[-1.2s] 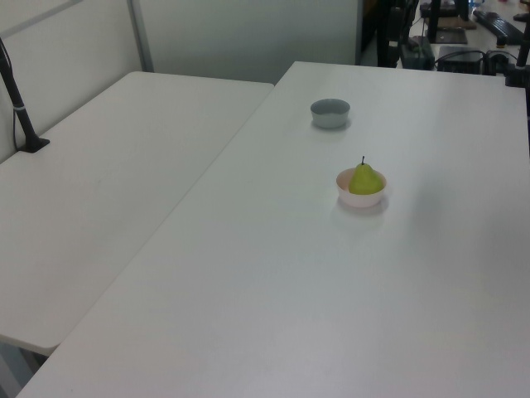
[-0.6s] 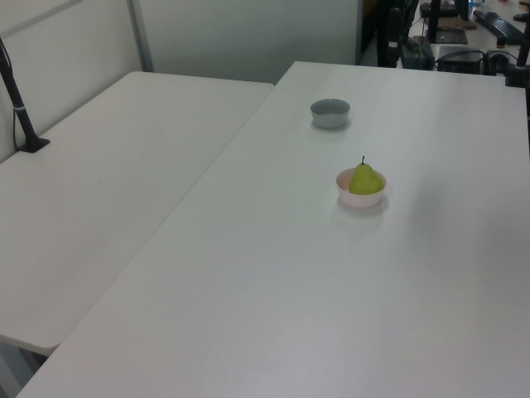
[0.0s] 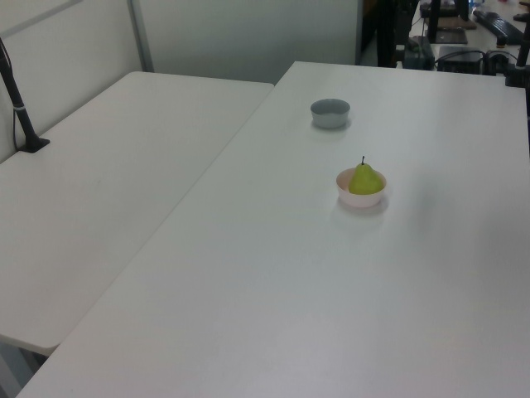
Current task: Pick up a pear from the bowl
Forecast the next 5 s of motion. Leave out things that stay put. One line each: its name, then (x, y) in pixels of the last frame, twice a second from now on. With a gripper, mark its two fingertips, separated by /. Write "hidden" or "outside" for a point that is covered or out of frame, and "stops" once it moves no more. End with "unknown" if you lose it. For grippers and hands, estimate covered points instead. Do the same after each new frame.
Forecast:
green pear: (365, 182) (365, 182) (365, 182) (365, 182) (365, 182) (365, 182) (365, 182) (369, 149) (373, 112) (384, 80) (390, 79)
gripper: (400, 48)/(398, 61) (397, 62)/(400, 77) (380, 109)/(382, 126) (369, 140)/(370, 158) (366, 161)/(368, 180) (365, 172)/(366, 187) (365, 174)/(366, 186) (362, 153)/(363, 164) (373, 105)/(373, 115) (385, 70)/(384, 80) (393, 63)/(393, 73)

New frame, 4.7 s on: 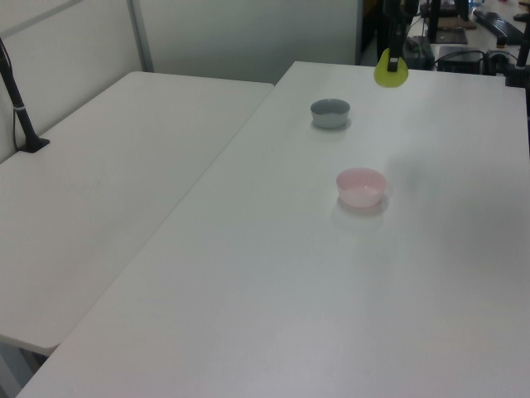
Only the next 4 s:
green pear: (391, 70) (388, 86) (388, 114) (388, 128) stops
gripper: (392, 61)/(392, 71) (390, 79)/(389, 89) (390, 110)/(388, 120) (389, 120)/(387, 130) (389, 109)/(384, 124) (402, 75)/(395, 88) (417, 50)/(404, 60) (424, 33)/(411, 43) (402, 39)/(391, 50)

